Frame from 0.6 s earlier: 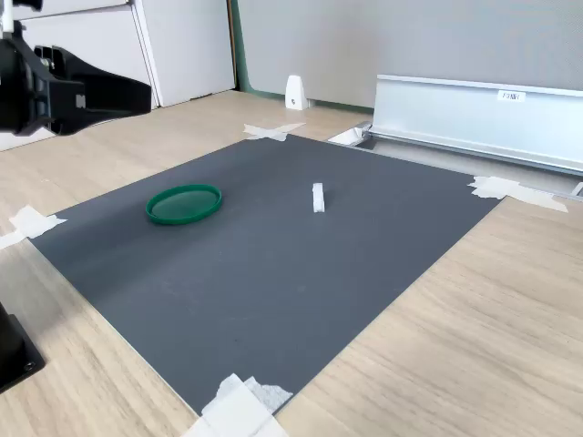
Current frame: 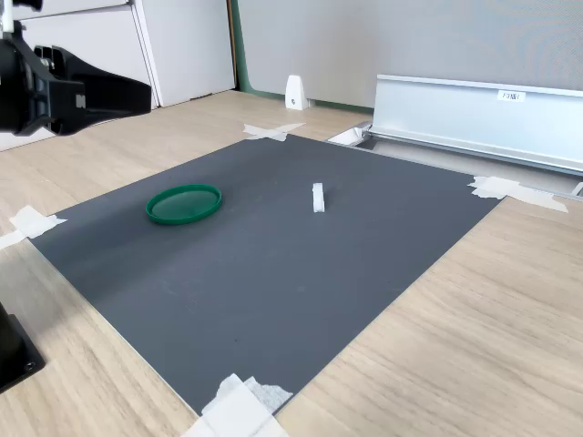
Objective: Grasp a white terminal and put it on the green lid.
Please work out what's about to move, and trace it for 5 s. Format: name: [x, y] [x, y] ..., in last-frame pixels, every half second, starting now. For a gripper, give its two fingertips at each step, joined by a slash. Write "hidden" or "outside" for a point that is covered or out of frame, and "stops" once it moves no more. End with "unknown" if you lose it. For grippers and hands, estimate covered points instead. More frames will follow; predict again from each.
white terminal block: [318, 198] [318, 198] [318, 198] [318, 198] [318, 198] [318, 198] [318, 198] [318, 198] [318, 198] [310, 186] [290, 180]
gripper: [141, 94]/[141, 94] [141, 94]/[141, 94] [140, 94]/[140, 94] [139, 48]/[139, 48] [161, 87]/[161, 87] [221, 116]/[224, 117] [259, 126]/[316, 133] [276, 173]/[337, 183] [291, 186]/[350, 194] [300, 191]/[332, 197] [289, 160]/[297, 161]

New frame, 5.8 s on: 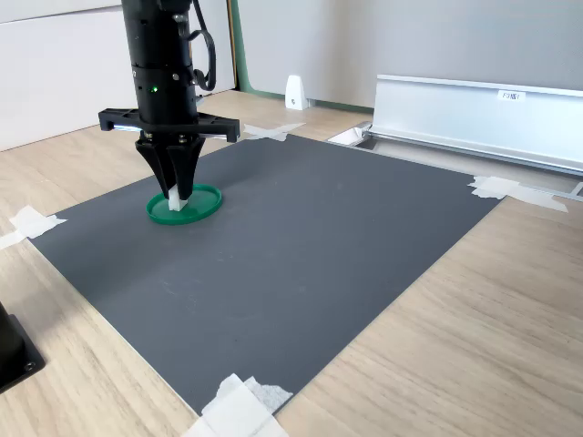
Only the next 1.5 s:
gripper: [174, 191]/[181, 192] [167, 190]/[195, 192] [162, 149]/[212, 150] outside

